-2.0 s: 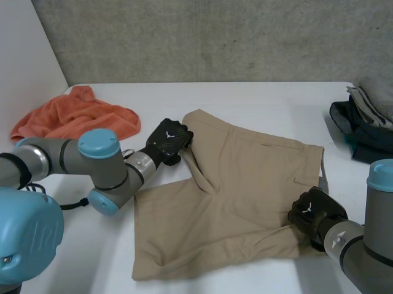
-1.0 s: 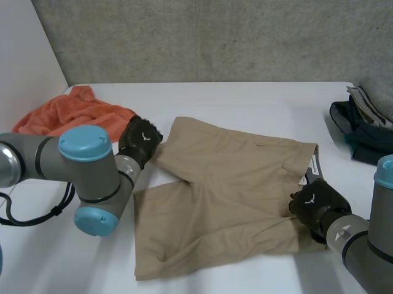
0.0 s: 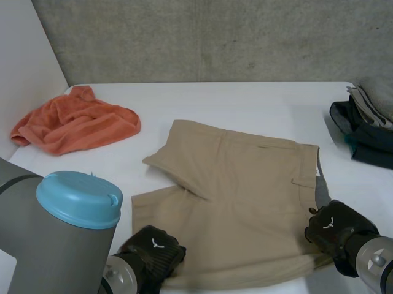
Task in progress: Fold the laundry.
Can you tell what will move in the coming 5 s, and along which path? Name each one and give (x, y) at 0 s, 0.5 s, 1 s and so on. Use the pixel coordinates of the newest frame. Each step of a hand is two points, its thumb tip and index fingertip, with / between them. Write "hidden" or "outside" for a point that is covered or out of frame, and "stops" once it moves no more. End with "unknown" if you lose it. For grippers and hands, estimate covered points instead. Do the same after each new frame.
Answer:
khaki shorts: (231, 207) (236, 158) (236, 161) (253, 168) (241, 173) (230, 176) (232, 181) (227, 182) (226, 183) (223, 177) (273, 125)
left robot hand: (166, 281)/(183, 253) (176, 122)/(187, 94) (174, 140)/(191, 90) (172, 142)/(189, 82) (163, 136)/(176, 72) (171, 157)/(182, 97) (192, 196)/(204, 145) (215, 160)/(247, 100) (226, 154)/(263, 91) (226, 156)/(264, 92) (224, 144)/(261, 76)
right robot hand: (321, 252)/(308, 233) (305, 143)/(292, 119) (310, 184)/(291, 140) (341, 171)/(327, 142) (253, 180)/(238, 161) (210, 195)/(192, 169) (254, 199)/(234, 159) (271, 215)/(242, 163) (263, 217)/(232, 165) (252, 194)/(231, 161) outside

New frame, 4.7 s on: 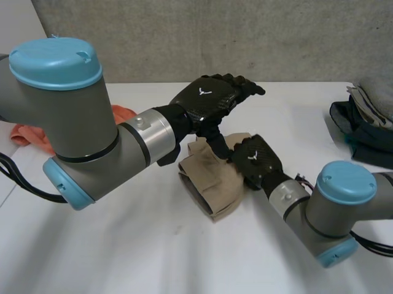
khaki shorts: (221, 174) (308, 93) (377, 45) (375, 98) stops
orange towel: (76, 123) (76, 123) (76, 123) (76, 123) (76, 123) (76, 123) (81, 120) (175, 156) (212, 172) (212, 171) (216, 165)
left robot hand: (226, 156)/(263, 92) (222, 136)/(259, 66) (221, 124)/(259, 49) (229, 134)/(269, 58) (187, 128)/(222, 57) (73, 121)/(88, 74) (79, 132)/(88, 107) (215, 160)/(239, 108) (185, 138)/(206, 75) (95, 176)/(113, 136) (93, 164)/(105, 136)
right robot hand: (248, 182)/(232, 159) outside outside outside outside (311, 160)/(282, 107) (316, 185)/(288, 132) (333, 182)/(310, 128) (309, 206)/(279, 150) (245, 249)/(212, 198) (263, 213)/(241, 180)

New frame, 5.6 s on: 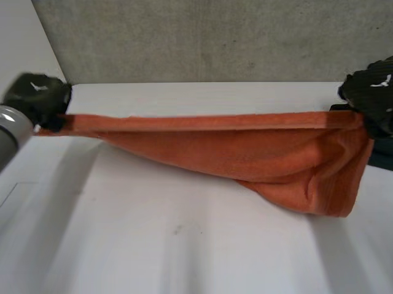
orange towel: (249, 154) (227, 78) (209, 27) (209, 75) (210, 124) (210, 163) stops
left robot hand: (60, 126)/(67, 107) outside outside outside outside (107, 141)/(114, 117) (112, 148)/(123, 112) (112, 148)/(125, 102) (104, 134)/(111, 88) (107, 142)/(116, 90) (109, 142)/(117, 85)
right robot hand: (369, 132)/(345, 100) outside outside outside outside (318, 150)/(307, 127) (323, 174)/(311, 139) (327, 194)/(314, 150) (330, 191)/(319, 156) (351, 184)/(346, 153) (351, 184)/(351, 153)

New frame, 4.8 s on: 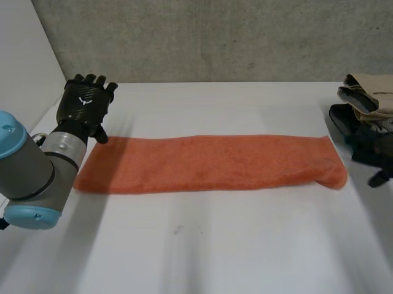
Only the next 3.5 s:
orange towel: (208, 163) (219, 165) (252, 173) (203, 169) (201, 175) (210, 176) (240, 182) (228, 185)
left robot hand: (105, 141)/(115, 85) (111, 142)/(118, 84) (103, 137)/(110, 75) (101, 136)/(109, 72) (141, 143)/(155, 83) (165, 160)/(178, 109) (145, 157)/(155, 100) (180, 145)/(190, 80)
right robot hand: (371, 184)/(374, 146) (332, 184)/(328, 161) outside (191, 168)/(166, 141) (246, 184)/(223, 135) (273, 202)/(259, 170) (306, 191)/(292, 159) (274, 179)/(262, 125)

